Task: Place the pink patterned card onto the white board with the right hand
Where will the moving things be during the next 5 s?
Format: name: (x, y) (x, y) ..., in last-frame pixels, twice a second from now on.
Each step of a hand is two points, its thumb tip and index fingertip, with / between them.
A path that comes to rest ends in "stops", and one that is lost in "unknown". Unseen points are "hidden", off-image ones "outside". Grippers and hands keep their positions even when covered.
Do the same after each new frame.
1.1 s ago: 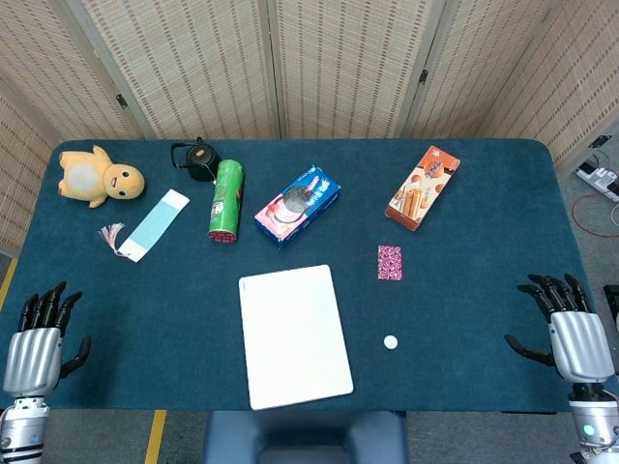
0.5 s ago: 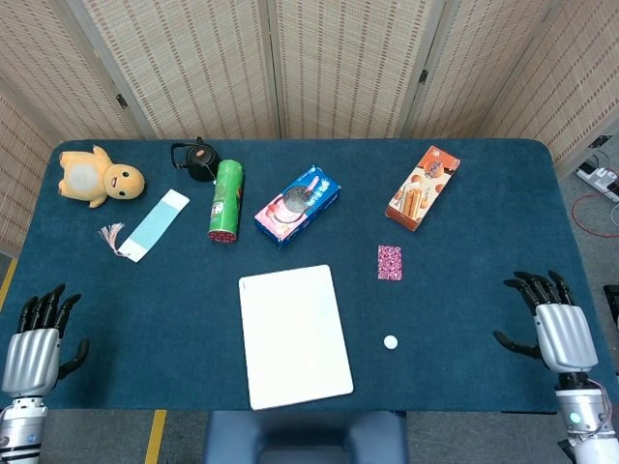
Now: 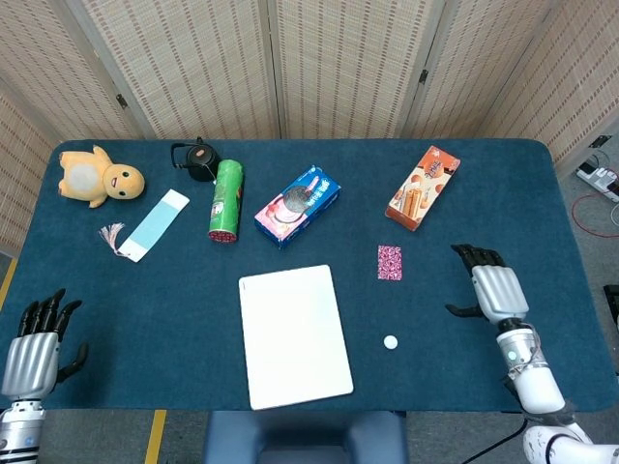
pink patterned card: (390, 263) (390, 263) (390, 263) (390, 263) (390, 263) (390, 263) (386, 265) (384, 265) (346, 287) (300, 316) (300, 320)
left robot hand: (84, 344)/(81, 302) (83, 347)/(80, 306) (79, 351)/(74, 311) (73, 354)/(68, 314) stops
right robot hand: (446, 306)/(452, 246) (415, 292)/(419, 233) (397, 286)/(397, 234) (390, 283)/(390, 236) (390, 282)/(391, 238) (390, 282)/(391, 239) (387, 284)/(387, 240) (388, 283)/(386, 240) (354, 306)/(343, 258) (311, 334)/(290, 289) (328, 340)/(301, 287)

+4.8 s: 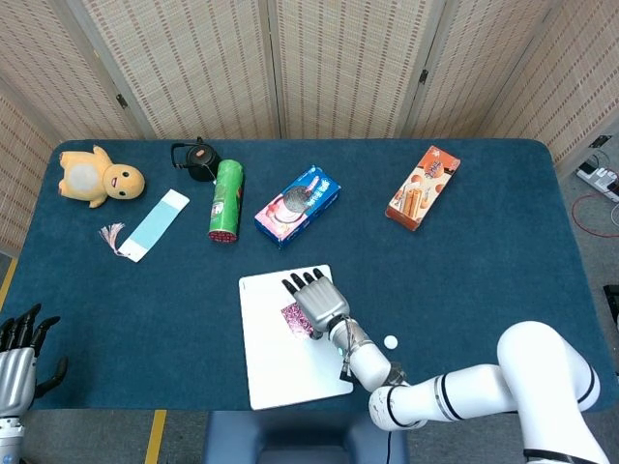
small white round magnet: (391, 342) (391, 342) (391, 342) (391, 342) (391, 342) (390, 342) (382, 340) (341, 329) (313, 322) (307, 321) (307, 321)
left robot hand: (66, 359)/(60, 318) (76, 354)/(74, 313) (83, 352)/(81, 312) (82, 353)/(80, 313) (81, 353)/(79, 314) (80, 354)/(78, 315) (79, 355)/(76, 316) (75, 357)/(72, 318) (72, 358)/(68, 320) (68, 360)/(64, 321) (68, 353)/(63, 314)
right robot hand: (313, 337)/(283, 281) (350, 344)/(328, 297) (386, 355)/(369, 314) (395, 358)/(380, 319) (395, 355)/(382, 320) (394, 352)/(383, 322) (385, 350)/(373, 320) (344, 339)/(331, 308) (316, 331)/(301, 301) (312, 329)/(291, 293) (345, 321)/(323, 273)

